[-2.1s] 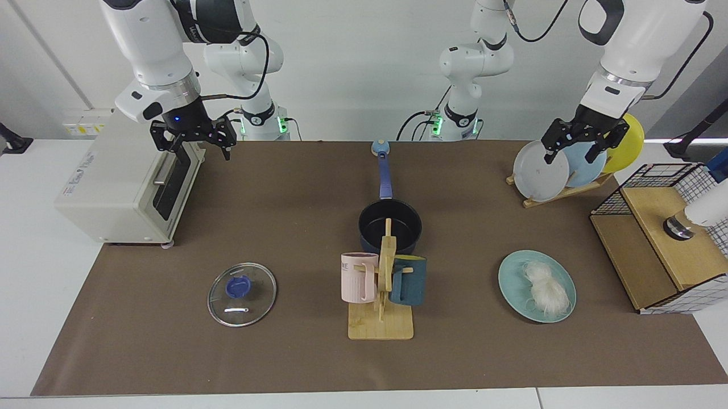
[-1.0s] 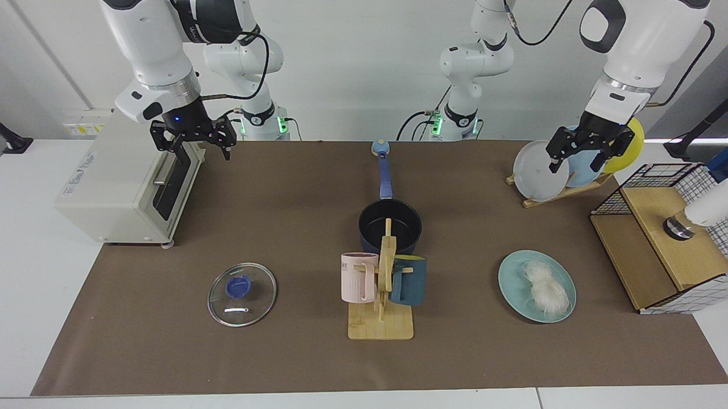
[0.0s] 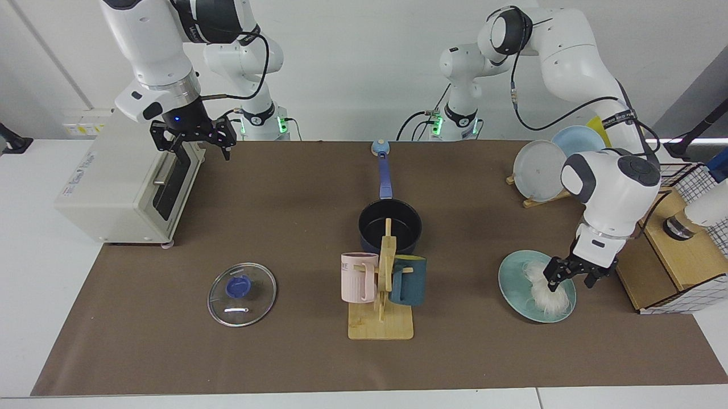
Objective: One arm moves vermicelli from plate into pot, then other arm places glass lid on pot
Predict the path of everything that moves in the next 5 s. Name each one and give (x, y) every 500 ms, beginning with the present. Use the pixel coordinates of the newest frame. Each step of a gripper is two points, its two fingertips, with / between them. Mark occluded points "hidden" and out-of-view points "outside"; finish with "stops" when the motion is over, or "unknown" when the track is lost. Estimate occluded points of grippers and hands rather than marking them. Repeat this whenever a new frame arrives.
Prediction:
white vermicelli bundle: (546, 289) (546, 289) (546, 287) (537, 277) (506, 248) (443, 219) (399, 220) (391, 226) (388, 233) stops
robot's left gripper: (552, 288)/(586, 285) (544, 304)/(576, 299) (536, 304)/(562, 301) (535, 296)/(549, 292) (519, 269)/(532, 264) (432, 231)/(445, 227) (393, 236)/(405, 233) (389, 240)/(403, 237) (403, 233)/(433, 223) (514, 205)/(549, 196) (572, 181)/(611, 174)
robot's right gripper: (186, 161)/(227, 158) (179, 168)/(221, 165) (192, 235)/(235, 232) (209, 278)/(249, 275) (215, 286)/(254, 283) (219, 288)/(256, 285) (223, 294)/(260, 290) (222, 294)/(257, 291) (223, 294)/(258, 291) (221, 294)/(255, 291) (229, 295)/(249, 293)

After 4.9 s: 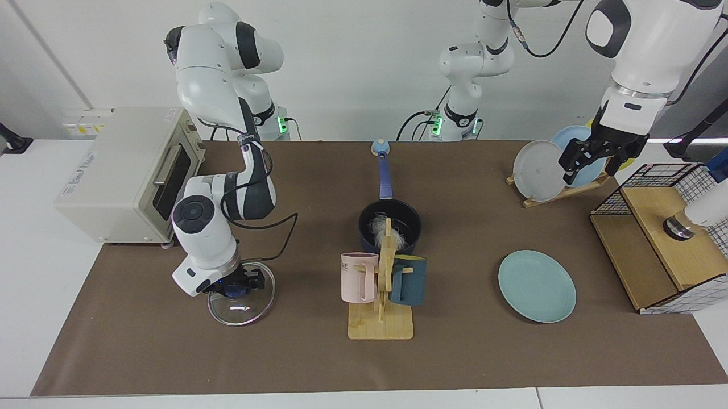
glass lid with blue knob: (241, 293) (238, 290) (271, 248) (330, 210) (365, 201) (382, 209) (387, 216) (389, 221) stops
robot's left gripper: (570, 181)/(608, 173) (567, 181)/(606, 174) (553, 174)/(591, 170) (549, 169)/(587, 167) stops
robot's right gripper: (228, 295)/(250, 293) (231, 294)/(247, 292) (255, 253)/(272, 253) (323, 209)/(340, 211) (358, 200)/(373, 202) (376, 209)/(391, 211) (380, 217)/(395, 220) (381, 222)/(396, 225) (384, 224)/(399, 227) (384, 224)/(399, 227) (377, 221)/(408, 226)

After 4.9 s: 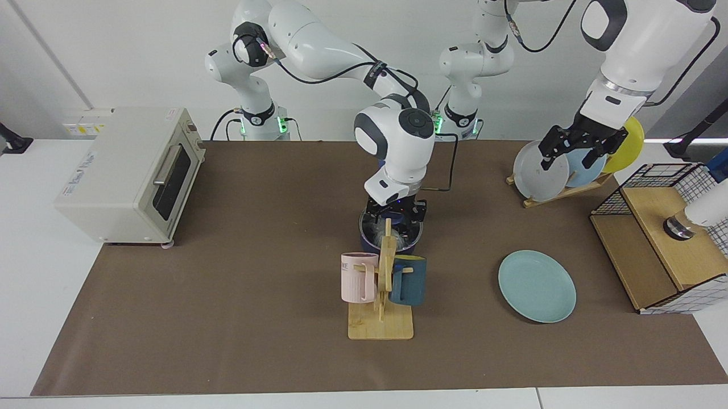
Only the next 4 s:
robot's right gripper: (378, 222)/(406, 226) (370, 213)/(404, 218) (328, 177)/(368, 179) (236, 180)/(280, 182) (195, 185)/(237, 186) (192, 192)/(232, 193) (178, 192)/(218, 195) (183, 179)/(223, 181) (177, 169)/(218, 171)

